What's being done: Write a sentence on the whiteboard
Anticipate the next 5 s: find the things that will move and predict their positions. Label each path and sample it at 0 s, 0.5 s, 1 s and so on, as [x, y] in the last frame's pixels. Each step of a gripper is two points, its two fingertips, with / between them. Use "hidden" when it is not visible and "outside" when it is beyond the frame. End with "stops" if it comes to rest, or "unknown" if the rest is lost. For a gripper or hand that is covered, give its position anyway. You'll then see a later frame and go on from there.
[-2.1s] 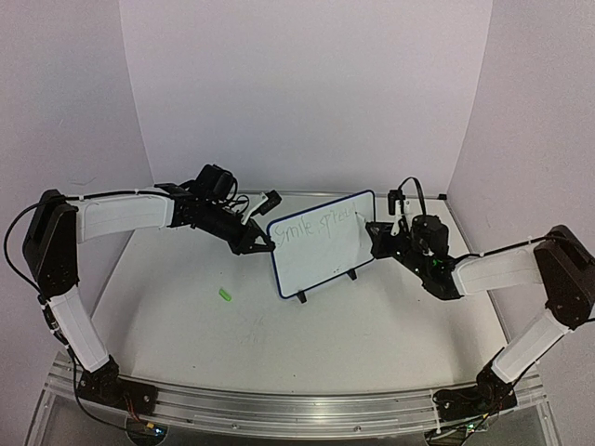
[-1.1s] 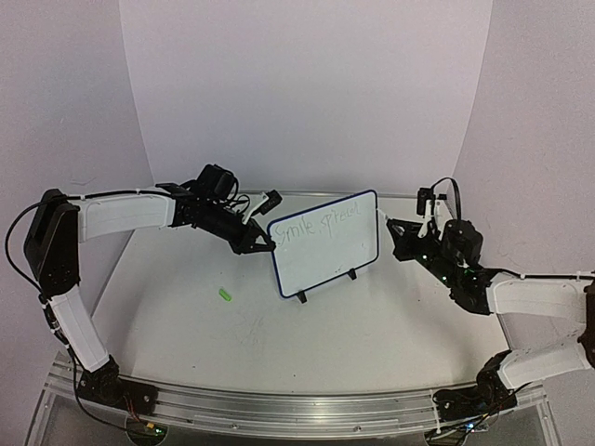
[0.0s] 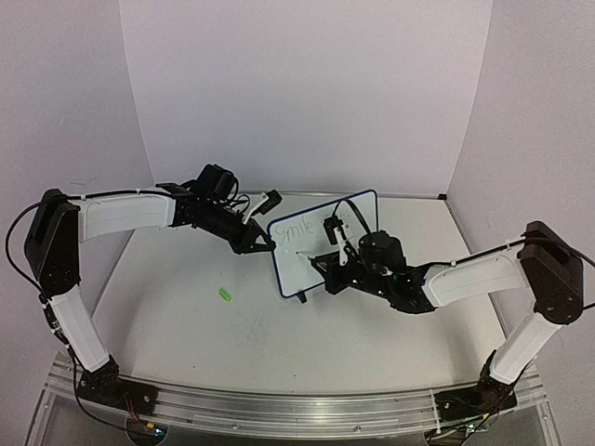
white marker pen: [314, 261] [312, 261] [314, 266] [311, 269] [312, 266] [313, 267] [315, 276] [314, 284] [317, 268] [322, 261] [324, 263]
right gripper: [311, 263]/[313, 258] [309, 263]/[311, 258] [311, 268]/[313, 263] [307, 270]/[310, 266] [308, 268]/[311, 264] [309, 269]/[312, 264] [311, 277]/[314, 272] [310, 284]/[313, 280] [311, 271]/[314, 266] [317, 263]/[320, 259] [320, 265]/[323, 261]

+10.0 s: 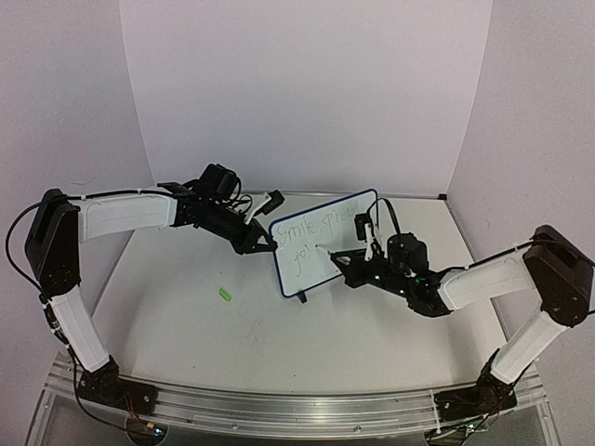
white marker pen: [335, 256] [331, 261] [327, 266] [328, 271] [335, 270] [336, 265] [337, 261] [356, 248] [377, 241] [381, 244] [382, 244]
left gripper: [276, 249]/[277, 244] [276, 249]/[277, 244] [276, 249]/[277, 244] [276, 249]/[277, 244] [276, 249]/[277, 244] [276, 249]/[277, 244] [276, 249]/[277, 244] [276, 249]/[277, 244] [272, 251]/[273, 246] [264, 254]/[266, 249] [251, 262]/[253, 258]
right gripper: [330, 257]/[333, 253] [326, 263]/[329, 258] [322, 269]/[325, 264] [323, 273]/[326, 268] [330, 272]/[332, 267] [331, 267]/[334, 262] [333, 263]/[336, 258] [351, 249]/[354, 245] [373, 243]/[377, 239] [377, 246]/[381, 242] [378, 246]/[382, 242]

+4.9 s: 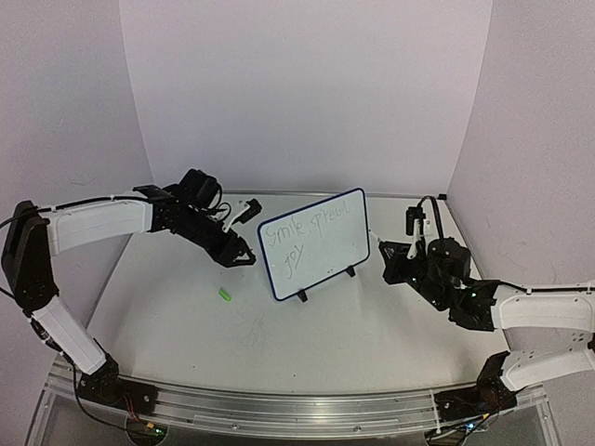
white marker pen: [382, 244] [383, 244] [383, 245] [384, 247] [384, 247] [384, 247] [384, 247] [384, 248] [385, 248] [394, 239] [393, 233]
green marker cap: [225, 295] [225, 295] [225, 295] [225, 295] [225, 296] [222, 303] [222, 308] hidden [224, 303] [220, 277] [231, 249]
left gripper: [254, 263]/[256, 258] [234, 258]/[235, 254] [241, 274]/[242, 269] [246, 282]/[247, 277] [243, 290]/[243, 284] [241, 301]/[241, 296] [234, 311]/[235, 306] [225, 315]/[227, 306] [221, 316]/[225, 299] [217, 289]/[222, 276] [228, 261]/[231, 254]
right gripper: [378, 246]/[382, 242] [379, 246]/[383, 242] [380, 247]/[383, 242] [380, 249]/[384, 244] [380, 249]/[384, 244] [380, 249]/[384, 244] [380, 249]/[384, 245] [380, 250]/[384, 246] [382, 251]/[385, 246] [390, 241]/[393, 237] [388, 236]/[390, 231]

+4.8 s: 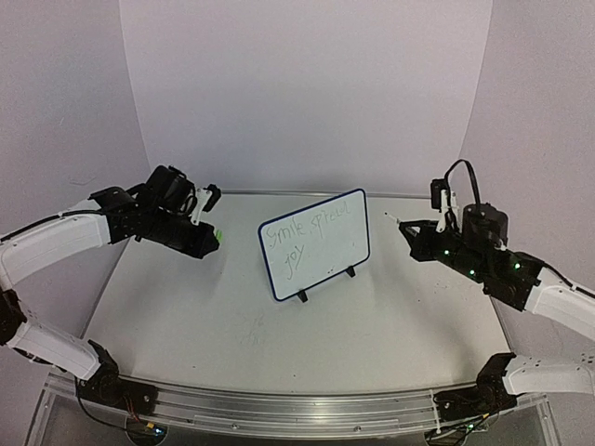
white marker pen: [403, 225] [376, 246] [352, 266] [343, 280] [339, 288] [337, 292] [335, 296] [333, 297] [329, 299] [325, 302] [322, 304]
green marker cap: [218, 237] [252, 267] [283, 295] [295, 305] [297, 309] [297, 310] [298, 311] [299, 313] [298, 315] stops
left gripper: [216, 249]/[218, 242] [247, 278]/[250, 272] [275, 304]/[279, 298] [286, 315]/[289, 308] [289, 319]/[292, 313] [289, 320]/[293, 314] [289, 320]/[293, 315] [290, 323]/[294, 316] [289, 325]/[293, 319] stops
right gripper: [398, 227]/[402, 222] [373, 249]/[374, 244] [352, 270]/[350, 264] [344, 284]/[341, 278] [339, 292]/[336, 286] [337, 296]/[334, 290] [335, 299]/[332, 293] [333, 301]/[330, 295] [327, 304]/[325, 299] [322, 307]/[320, 302] [318, 311]/[315, 305]

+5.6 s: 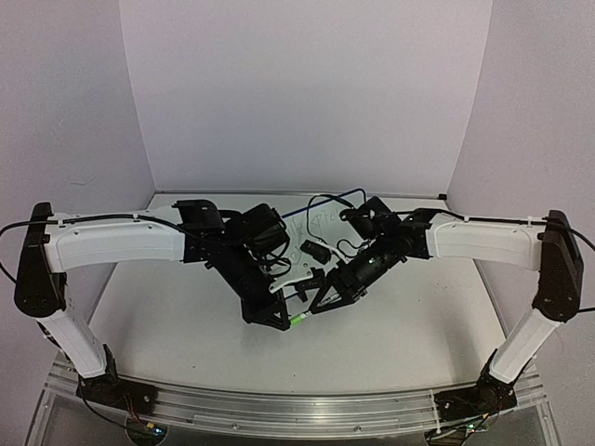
white marker pen: [319, 308] [318, 308] [319, 308] [318, 311] [329, 298] [355, 276] [388, 285] [391, 300] [388, 305] stops
green marker cap: [295, 321] [294, 321] [295, 321] [294, 323] [307, 307] [334, 282] [369, 286] [370, 290] [368, 295] stops
left gripper: [285, 330]/[290, 323] [285, 331]/[289, 324] [285, 332]/[290, 325] [285, 333]/[289, 327] [277, 305]/[280, 299] [261, 275]/[263, 269] [224, 256]/[225, 250] [192, 250]/[195, 238] [172, 239]/[171, 218] [160, 245]/[155, 218] [159, 263]/[154, 236]
right gripper: [312, 314]/[310, 309] [312, 315]/[308, 310] [311, 316]/[308, 311] [311, 318]/[308, 313] [325, 303]/[322, 298] [351, 280]/[349, 275] [385, 286]/[381, 281] [403, 285]/[390, 277] [426, 265]/[418, 248] [442, 263]/[441, 239] [446, 276]/[449, 250]

